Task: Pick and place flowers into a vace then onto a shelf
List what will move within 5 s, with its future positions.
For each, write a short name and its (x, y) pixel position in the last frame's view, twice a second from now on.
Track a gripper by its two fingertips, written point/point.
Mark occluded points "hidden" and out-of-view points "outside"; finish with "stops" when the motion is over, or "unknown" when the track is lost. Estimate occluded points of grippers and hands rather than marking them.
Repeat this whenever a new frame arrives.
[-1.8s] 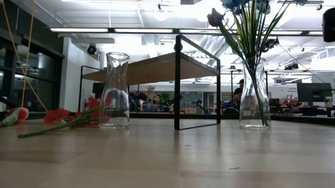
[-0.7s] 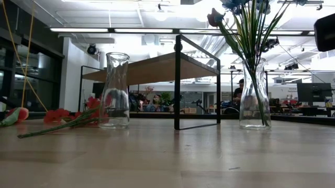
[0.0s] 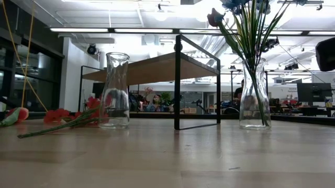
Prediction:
purple flower bunch: hidden hidden hidden hidden hidden (333, 108) (328, 100) (323, 88) (326, 58) (331, 17) hidden

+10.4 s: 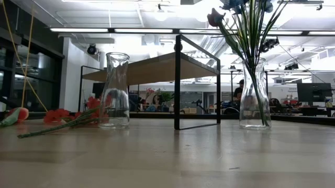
robot's right gripper: outside outside outside outside outside outside outside outside outside outside (260, 5)/(260, 5)

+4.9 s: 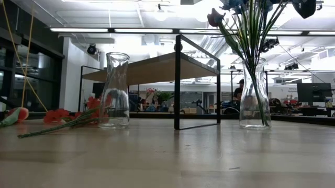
purple flower bunch: (263, 1) (262, 4) (261, 8) (261, 12) (260, 17) (260, 22) (260, 30) (260, 34) (260, 36) stops
robot's right gripper: (260, 4)/(260, 4) (258, 8)/(258, 8) (256, 11)/(256, 11) (256, 15)/(256, 15) (252, 18)/(253, 19) (256, 21)/(258, 25) (264, 22)/(264, 27) (280, 7)/(278, 15) outside outside outside

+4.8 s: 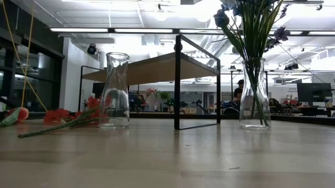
red flower bunch: (75, 118) (75, 118) (75, 118) (75, 118) (75, 118) (75, 118) (75, 118) (74, 118) (72, 107) (69, 86) (69, 33)
robot's left gripper: outside outside (60, 24)/(93, 7) (60, 59)/(93, 50) (62, 79)/(90, 80) (59, 110)/(89, 110) (53, 129)/(80, 129) (60, 129)/(68, 129) (60, 125)/(64, 125) (56, 85)/(61, 85) (37, 8)/(42, 8)

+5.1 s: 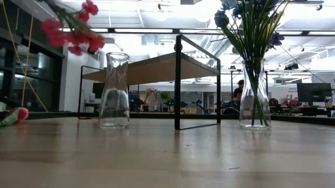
red flower bunch: (69, 23) (105, 1) hidden hidden hidden (124, 1) (125, 4) (126, 11) (126, 20) (127, 38) (132, 47)
robot's left gripper: outside outside outside outside outside outside (129, 3)/(131, 2) (127, 20)/(129, 18) (126, 32)/(128, 30) (124, 38)/(130, 34) (120, 38)/(126, 34)

